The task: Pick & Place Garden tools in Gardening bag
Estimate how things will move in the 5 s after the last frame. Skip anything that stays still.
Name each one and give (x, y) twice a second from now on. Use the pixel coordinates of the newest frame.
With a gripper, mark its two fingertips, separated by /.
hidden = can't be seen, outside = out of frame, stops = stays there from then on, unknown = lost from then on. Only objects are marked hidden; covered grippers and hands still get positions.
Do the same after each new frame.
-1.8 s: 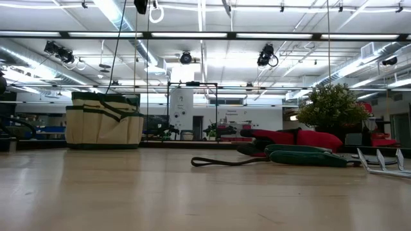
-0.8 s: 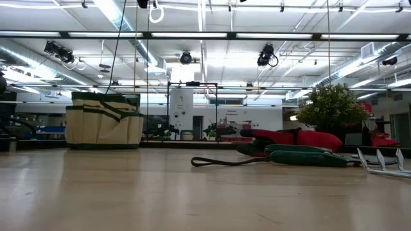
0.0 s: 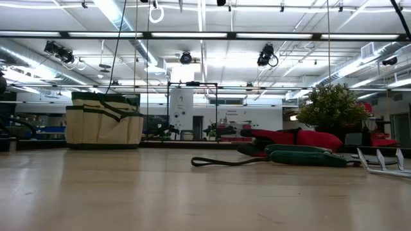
wooden-handled garden trowel: (181, 2) (182, 2) (182, 2) (182, 2) (182, 2) (182, 2) (182, 2) (182, 2) (174, 5) (167, 8) (159, 11)
robot's left gripper: outside outside outside outside outside outside outside outside outside outside (169, 0)/outside

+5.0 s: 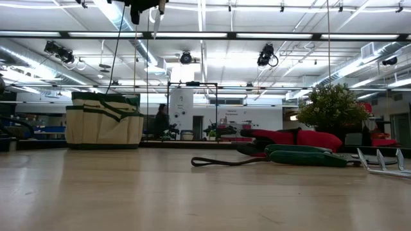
wooden-handled garden trowel: (159, 11) (137, 11) (114, 12) (110, 26) (110, 43) (110, 59) (111, 75) (110, 85) hidden hidden hidden
robot's left gripper: (169, 0)/outside outside outside (126, 21)/(128, 18) (127, 37)/(130, 35) (123, 53)/(126, 51) (118, 74)/(121, 73) (112, 88)/(116, 87) (110, 90)/(116, 88) (113, 88)/(122, 84) (134, 67)/(137, 64)

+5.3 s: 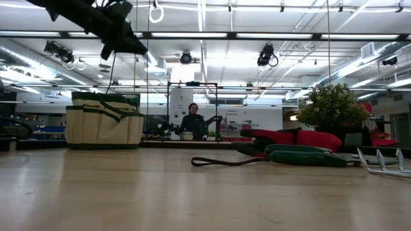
robot's left gripper: (145, 54)/(147, 52) (157, 28)/(157, 28) (159, 14)/(159, 13) (160, 6)/(160, 5) stops
robot's right gripper: outside outside outside (255, 16)/(257, 22) (253, 15)/(254, 23) outside outside outside outside outside outside

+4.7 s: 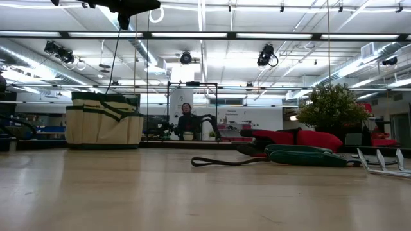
three-pronged hand rake: (393, 167) (393, 167) (393, 167) (393, 167) (393, 167) (394, 167) (395, 167) (396, 167) (405, 169) (405, 114) (338, 35)
robot's right gripper: outside outside outside outside outside outside outside outside outside outside/(401, 99) (317, 14)/(305, 19)

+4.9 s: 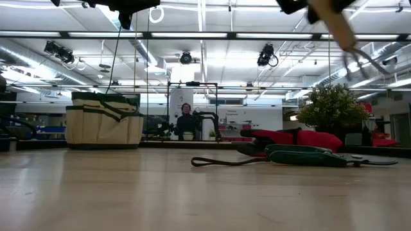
three-pronged hand rake: (345, 37) (291, 18) (246, 3) (229, 3) (227, 3) stops
robot's left gripper: (160, 2)/(160, 2) (160, 2)/(160, 2) outside outside outside outside outside outside outside outside outside
robot's right gripper: (332, 19)/(318, 25) outside outside outside outside outside outside outside outside outside outside

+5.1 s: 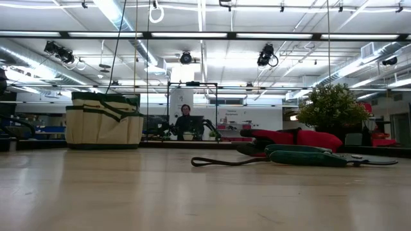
three-pronged hand rake: (224, 2) (223, 2) (223, 2) (223, 2) (223, 2) (223, 1) (223, 1) (203, 2) (191, 4) (174, 7) (158, 11)

